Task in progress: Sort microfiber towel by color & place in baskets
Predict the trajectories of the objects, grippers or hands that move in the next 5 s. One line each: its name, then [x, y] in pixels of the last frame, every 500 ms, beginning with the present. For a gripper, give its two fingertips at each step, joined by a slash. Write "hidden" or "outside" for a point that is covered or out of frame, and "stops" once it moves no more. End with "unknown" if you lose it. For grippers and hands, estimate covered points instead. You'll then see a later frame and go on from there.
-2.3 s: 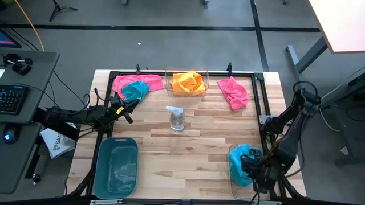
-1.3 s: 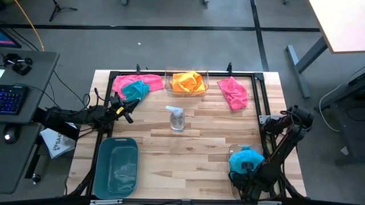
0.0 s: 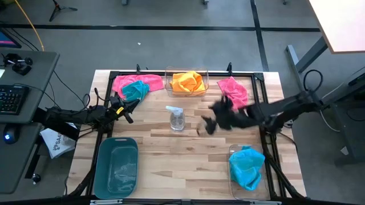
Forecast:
teal microfiber towel: [135, 92] [135, 92] [135, 92] [135, 93] [136, 93] [137, 95] [140, 97] [104, 120] [132, 133] [158, 125] [170, 124]
robot's left gripper: [139, 100]/[139, 100] [135, 95]/[135, 95] [137, 81]/[140, 83] [136, 88]/[142, 89] [137, 88]/[142, 90] [138, 87]/[139, 88] [125, 89]/[125, 89] [105, 104]/[105, 104] [116, 114]/[116, 114] [162, 121]/[162, 121] [185, 113]/[185, 113]
robot's right gripper: [202, 117]/[208, 108] [188, 80]/[194, 77] [192, 73]/[198, 69] [195, 81]/[200, 76] [195, 82]/[201, 77] [195, 82]/[201, 77] [195, 82]/[201, 77] [195, 82]/[201, 77] [197, 84]/[203, 78] [203, 98]/[203, 91] [203, 114]/[201, 104]

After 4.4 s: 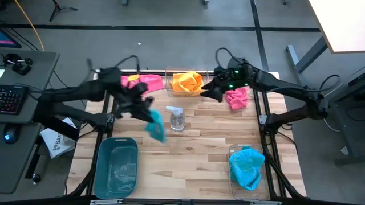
teal microfiber towel: [156, 125] [167, 124] [179, 123] [185, 124] [188, 125] [209, 125] [232, 148] [245, 165] [243, 168] [244, 169] [246, 171]
robot's left gripper: [155, 121]/[155, 121] [183, 116]/[183, 116] [185, 108]/[185, 108] [190, 112]/[190, 112] [198, 111]/[198, 112] [187, 106]/[186, 112] [182, 113]/[182, 120] [183, 103]/[184, 110] stops
robot's right gripper: [200, 95]/[201, 89] [207, 111]/[204, 101] [190, 121]/[191, 109] [184, 122]/[188, 110] [186, 119]/[186, 118] [211, 114]/[211, 113] [240, 151]/[240, 151] [243, 160]/[243, 160] [250, 173]/[250, 173] [243, 170]/[243, 170] [242, 176]/[242, 176]

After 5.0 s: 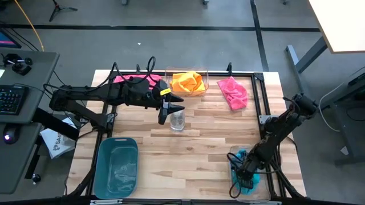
pink microfiber towel: [137, 85] [137, 85] [137, 85] [137, 85] [137, 85] [137, 85] [137, 85] [139, 85] [142, 97] [146, 110] [143, 133]
robot's left gripper: [183, 101]/[184, 107] [183, 100]/[184, 106] [183, 100]/[184, 107] [163, 92]/[166, 98] [138, 91]/[144, 95] [134, 100]/[140, 102] [133, 88]/[139, 88] [135, 94]/[141, 94] [145, 106]/[147, 106] [147, 115]/[147, 115] [142, 102]/[142, 102]
robot's right gripper: [242, 176]/[242, 176] [243, 179]/[243, 175] [251, 185]/[250, 173] [232, 172]/[232, 160] [218, 135]/[222, 124] [216, 129]/[221, 119] [215, 127]/[221, 118] [216, 130]/[221, 121] [216, 135]/[221, 125] [216, 136]/[221, 126] [214, 129]/[219, 119]

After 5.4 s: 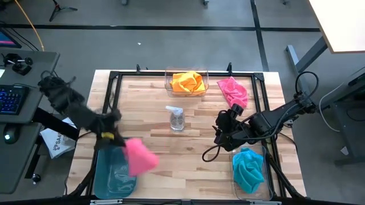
pink microfiber towel: [139, 156] [121, 168] [111, 159] [122, 155] [119, 159] [119, 162] stops
pink microfiber towel: [234, 93] [234, 93] [234, 93] [234, 93] [234, 93] [234, 93] [234, 93] [234, 93] [234, 93] [232, 95] [228, 101]
robot's left gripper: [127, 145]/[127, 145] [103, 164]/[103, 164] [93, 155]/[93, 155] [111, 148]/[111, 148] [100, 158]/[100, 158] [112, 154]/[114, 157] [132, 136]/[134, 142] [136, 92]/[142, 97] [140, 89]/[146, 94] [142, 88]/[148, 93] [147, 82]/[152, 88]
robot's right gripper: [213, 126]/[219, 116] [212, 123]/[218, 113] [212, 122]/[218, 112] [212, 122]/[218, 112] [212, 122]/[218, 113] [212, 123]/[218, 113] [209, 115]/[218, 108] [225, 96]/[233, 94] [233, 99]/[241, 98] [229, 101]/[236, 100] [229, 106]/[230, 106]

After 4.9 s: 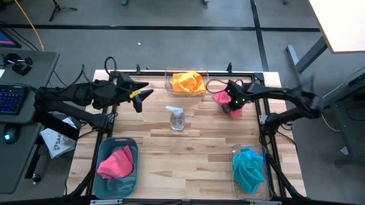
pink microfiber towel: [229, 103] [220, 86] [194, 102] [176, 120] [171, 125] [172, 129] [163, 124] [128, 144] [117, 159] [117, 164] [117, 165]
robot's left gripper: [148, 83]/[153, 89] [148, 81]/[152, 87] [166, 91]/[168, 99] [168, 106]/[166, 115] [173, 117]/[171, 125] [171, 124]/[168, 132] [165, 121]/[165, 122] [122, 140]/[122, 141] [108, 163]/[108, 163] [125, 157]/[124, 161] [117, 157]/[116, 163]
robot's right gripper: [231, 109]/[231, 109] [225, 85]/[225, 85] [198, 102]/[198, 102] [178, 120]/[178, 120] [172, 124]/[172, 124] [170, 121]/[170, 121] [172, 123]/[172, 115] [188, 105]/[192, 90] [188, 109]/[193, 96] [190, 109]/[194, 96] [195, 112]/[199, 99]

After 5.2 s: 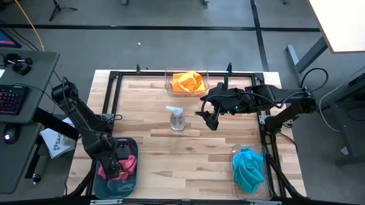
robot's left gripper: [119, 160]/[119, 166] [120, 161]/[119, 169] [117, 156]/[116, 164] [138, 143]/[138, 151] [162, 110]/[162, 110] [153, 112]/[153, 112] [150, 114]/[150, 114] [150, 116]/[150, 116] stops
robot's right gripper: [196, 113]/[201, 100] [197, 113]/[201, 100] [198, 115]/[202, 101] [199, 113]/[203, 99] [211, 111]/[213, 102] [218, 116]/[218, 116] [228, 115]/[228, 115] [221, 123]/[221, 123] [222, 120]/[222, 120] [224, 118]/[224, 118] [223, 121]/[223, 121]

